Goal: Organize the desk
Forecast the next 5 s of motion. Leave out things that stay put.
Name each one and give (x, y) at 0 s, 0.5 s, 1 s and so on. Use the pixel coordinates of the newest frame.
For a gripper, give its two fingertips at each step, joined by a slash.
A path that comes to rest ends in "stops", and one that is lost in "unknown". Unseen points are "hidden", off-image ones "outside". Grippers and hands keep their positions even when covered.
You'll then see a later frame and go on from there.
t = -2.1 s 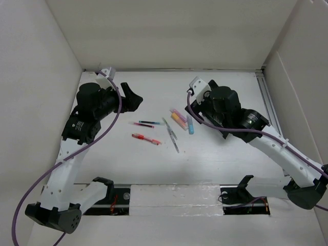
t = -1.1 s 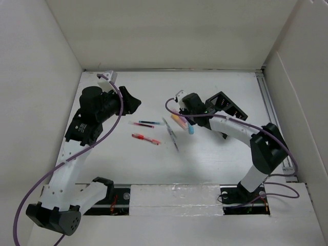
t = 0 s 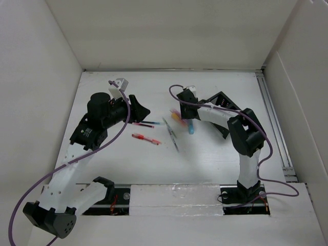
blue highlighter: (190, 125) (192, 121) (200, 101) (220, 90) (221, 97) hidden hidden hidden hidden hidden (216, 104)
purple highlighter: (178, 115) (178, 115) (178, 115) (178, 115) (178, 115) (178, 115) (178, 115) (178, 115) (179, 114) (185, 105) (212, 88)
robot's left gripper: (142, 109)/(149, 110) (142, 109)/(148, 110) (142, 106)/(149, 106) (144, 101)/(153, 101) (164, 108)/(175, 111) (157, 105)/(169, 107) (143, 105)/(155, 105) (145, 110)/(157, 110) (142, 108)/(155, 108) (136, 95)/(149, 95) (145, 96)/(158, 97)
robot's right gripper: (186, 114)/(194, 113) (187, 116)/(192, 115) (188, 102)/(192, 102) (218, 74)/(222, 73) (217, 80)/(221, 79) (218, 84)/(227, 81) (180, 100)/(188, 92) (169, 104)/(176, 98) (169, 111)/(174, 107) (173, 98)/(176, 96) (212, 72)/(216, 71)

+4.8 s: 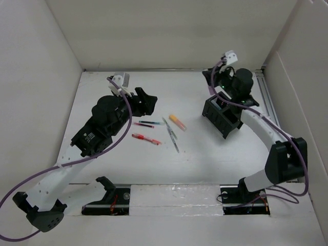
purple highlighter: (210, 84) (219, 97) (220, 97) (219, 102) hidden (218, 105) stops
orange highlighter: (178, 122) (178, 122) (178, 122) (178, 122) (178, 122) (178, 122) (179, 121) (204, 92) (218, 93) (222, 104) (223, 107)
robot's left gripper: (143, 96)/(155, 97) (147, 97)/(159, 98) (145, 98)/(156, 98) (143, 98)/(155, 98) (140, 98)/(151, 97) (124, 97)/(136, 96) (119, 100)/(131, 98) (131, 98)/(144, 97) (142, 99)/(155, 99) (143, 100)/(155, 99) (137, 97)/(150, 97)
robot's right gripper: (203, 71)/(206, 69) (214, 84)/(218, 83) (216, 84)/(219, 83) (212, 87)/(221, 83) (188, 91)/(190, 89) (172, 119)/(177, 111) (171, 118)/(173, 115) (190, 85)/(193, 82) (213, 85)/(216, 84) (214, 90)/(224, 86) (184, 105)/(185, 103)

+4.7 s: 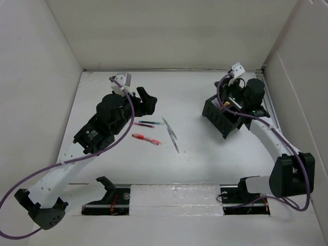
clear green pen: (170, 128) (170, 128) (170, 129) (171, 129) (175, 125) (194, 111) (224, 107) (230, 108) (230, 113) hidden (225, 115)
robot's left gripper: (142, 98)/(155, 98) (134, 97)/(147, 97) (132, 102)/(145, 102) (131, 103)/(144, 102) (132, 103)/(145, 103) (136, 101)/(149, 101) (145, 99)/(158, 100) (149, 99)/(162, 100) (147, 98)/(160, 99) (135, 98)/(145, 97) (135, 106)/(145, 106)
robot's right gripper: (214, 82)/(214, 82) (171, 117)/(174, 112) (164, 118)/(167, 115) (162, 120)/(164, 118) (166, 118)/(167, 117) (174, 96)/(175, 96) (226, 93)/(227, 93) (227, 89)/(228, 89) (225, 96)/(236, 92) (178, 124)/(180, 122) (165, 134)/(170, 129)

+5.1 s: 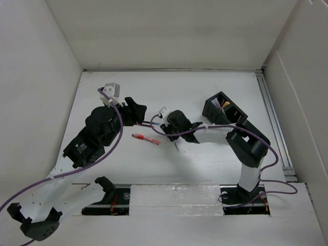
clear grey pen: (173, 140) (177, 139) (217, 111) (232, 101) (232, 110) (233, 112) stops
robot's left gripper: (134, 106)/(144, 105) (133, 101)/(144, 101) (146, 100)/(157, 101) (149, 101)/(161, 101) (148, 100)/(160, 101) (129, 94)/(139, 92) (106, 99)/(116, 95) (106, 99)/(117, 96) stops
robot's right gripper: (167, 134)/(171, 130) (171, 131)/(171, 131) (223, 83)/(223, 83) (230, 93)/(230, 93) (222, 98)/(234, 94) (178, 89)/(178, 89) (146, 114)/(148, 108) (140, 122)/(142, 117) (140, 120)/(141, 117) (140, 121)/(142, 117) (144, 120)/(146, 117)

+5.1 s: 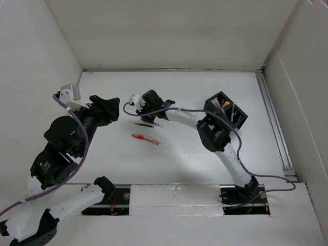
blue and black pen: (152, 123) (171, 114) (214, 87) (229, 102) (232, 112) (234, 112) stops
pink and black pen: (141, 125) (141, 125) (141, 125) (141, 125) (141, 125) (141, 125) (141, 125) (142, 125) (149, 124) (202, 92) (236, 100)
robot's left gripper: (107, 100)/(119, 97) (114, 96)/(128, 94) (135, 92)/(148, 91) (142, 92)/(155, 91) (143, 94)/(155, 93) (134, 90)/(140, 89) (106, 96)/(115, 94) (106, 100)/(117, 98) (107, 99)/(120, 98) (135, 94)/(147, 94) (152, 94)/(164, 94)
robot's right gripper: (145, 119)/(146, 118) (165, 109)/(165, 109) (213, 78)/(214, 77) (227, 89)/(228, 89) (226, 94)/(235, 89) (177, 97)/(177, 97) (136, 126)/(139, 115) (131, 125)/(134, 117) (137, 123)/(137, 122) (178, 73)/(178, 73) (231, 90)/(231, 90)

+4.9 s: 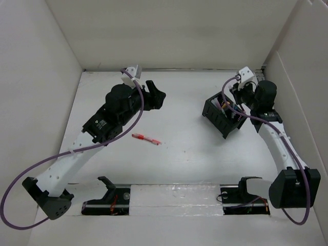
pink and black pen: (237, 99) (229, 103) (229, 112) stops
robot's left gripper: (152, 93)/(163, 93) (151, 98)/(162, 98) (150, 98)/(161, 98) (144, 99)/(153, 97) (118, 97)/(127, 93) (111, 98)/(121, 94) stops
robot's right gripper: (230, 88)/(231, 87) (224, 91)/(225, 90) (226, 100)/(234, 96) (199, 94)/(199, 94) (146, 131)/(147, 125) (143, 134)/(144, 131) (142, 134)/(142, 132) (142, 135)/(143, 133) (138, 135)/(139, 133) (140, 137)/(141, 135) (141, 138)/(142, 136)

